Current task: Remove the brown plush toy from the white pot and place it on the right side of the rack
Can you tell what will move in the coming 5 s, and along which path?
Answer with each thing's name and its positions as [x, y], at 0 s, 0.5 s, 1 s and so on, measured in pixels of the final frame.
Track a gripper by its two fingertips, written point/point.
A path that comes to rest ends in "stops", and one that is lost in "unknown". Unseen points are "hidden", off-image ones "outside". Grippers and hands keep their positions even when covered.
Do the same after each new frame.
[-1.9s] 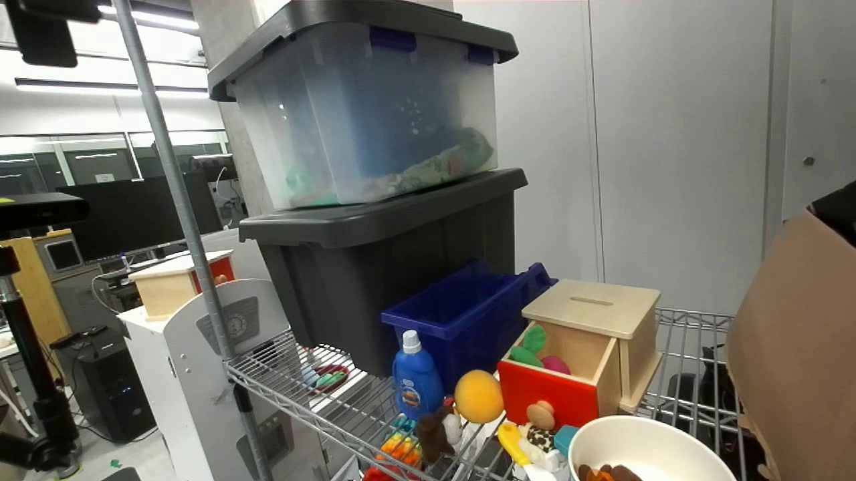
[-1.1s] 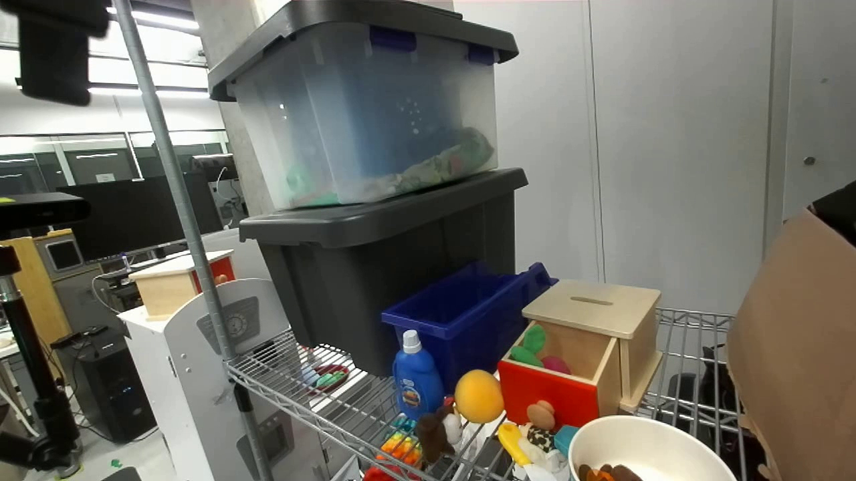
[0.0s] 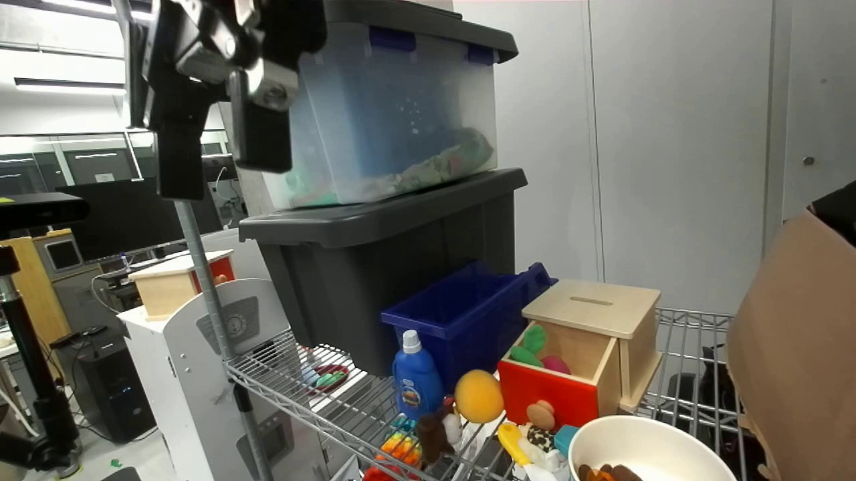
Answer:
gripper: [260, 171]/[185, 198] [346, 300]/[256, 288] [419, 331]/[312, 306] [457, 261]/[355, 251] [506, 274]/[398, 256] [559, 273]/[439, 257] [537, 230]/[431, 223] [532, 230]/[428, 223] [566, 231]/[447, 223] [612, 178]/[483, 186] [621, 227]/[503, 226]

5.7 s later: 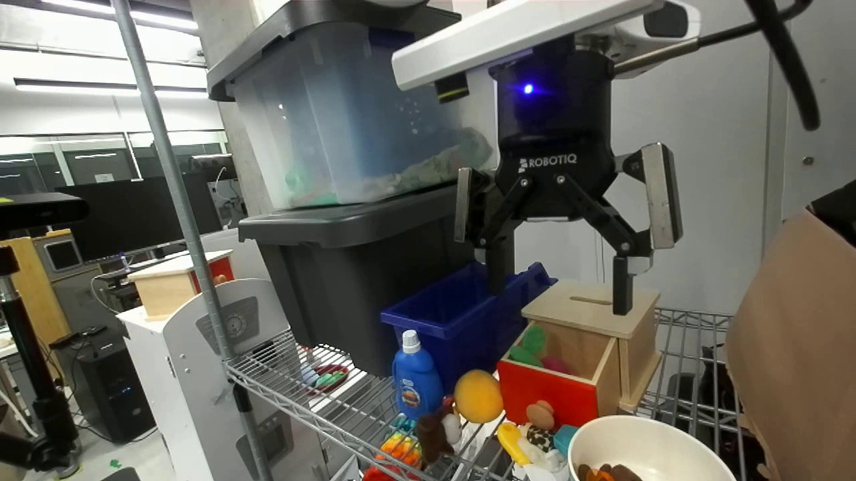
gripper: [616, 311]/[500, 294] [683, 367]/[541, 340] [728, 362]/[585, 345] [671, 363]/[554, 349] [653, 387]/[538, 367] [619, 402]/[508, 376] [655, 436]/[524, 399] [745, 451]/[579, 406] [777, 428]/[611, 393] [789, 420]/[626, 391] [757, 400]/[613, 377]

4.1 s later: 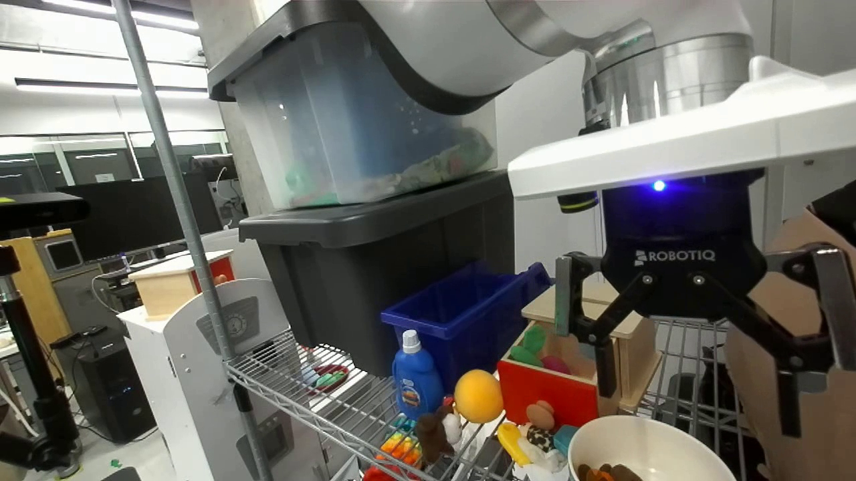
gripper: [780, 428]/[614, 394] [789, 419]/[627, 390] [750, 396]/[609, 375] [703, 402]/[579, 381] [687, 430]/[570, 405] [690, 444]/[572, 416] [707, 479]/[584, 444] outside/[590, 447] [721, 475]/[597, 441] [693, 458]/[581, 429] [669, 456]/[565, 428]

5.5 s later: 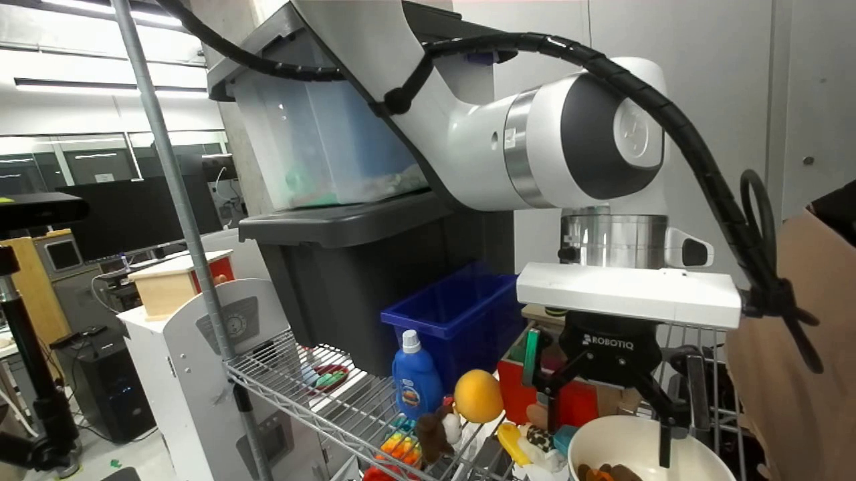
gripper: [657, 460]/[557, 430] [655, 465]/[555, 432] [659, 471]/[555, 435] outside/[563, 445] outside/[576, 455] outside/[603, 464] outside/[610, 447] [722, 471]/[599, 428] [685, 458]/[575, 420] [680, 462]/[572, 423] [675, 469]/[567, 428]

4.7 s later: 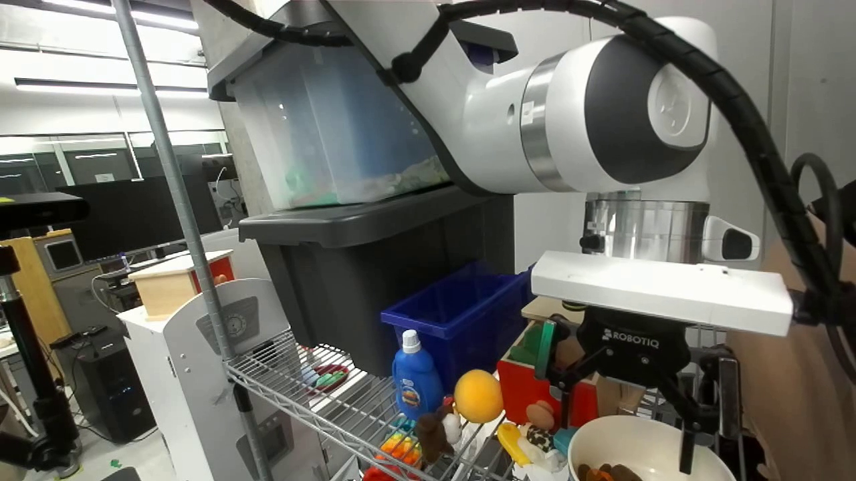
gripper: [678, 465]/[570, 425] [675, 473]/[567, 429] outside/[574, 440] outside/[581, 448] outside/[581, 448] outside/[591, 456] outside/[601, 470] outside/[606, 464] outside/[615, 451] outside/[604, 437] [713, 471]/[595, 426]

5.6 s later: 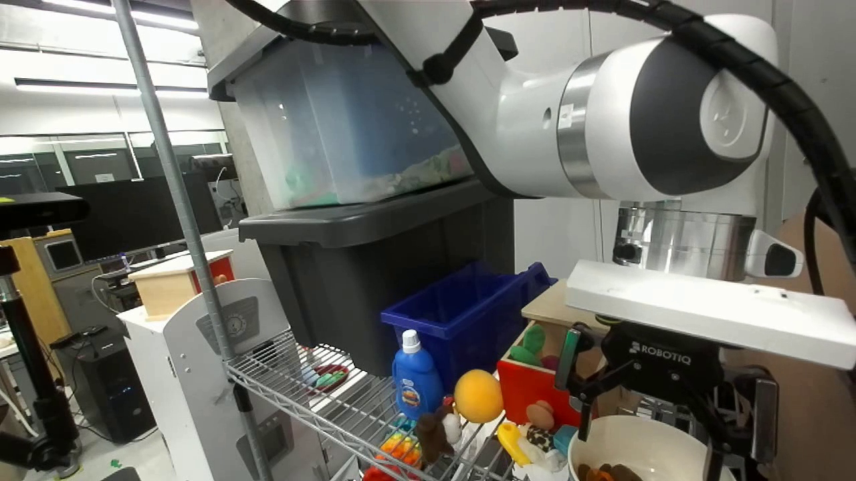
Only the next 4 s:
gripper: outside/[588, 438] outside/[588, 450] outside/[590, 456] outside/[587, 454] outside/[580, 446] outside/[575, 445] outside/[596, 466] [618, 476]/[613, 474] [618, 471]/[615, 470]

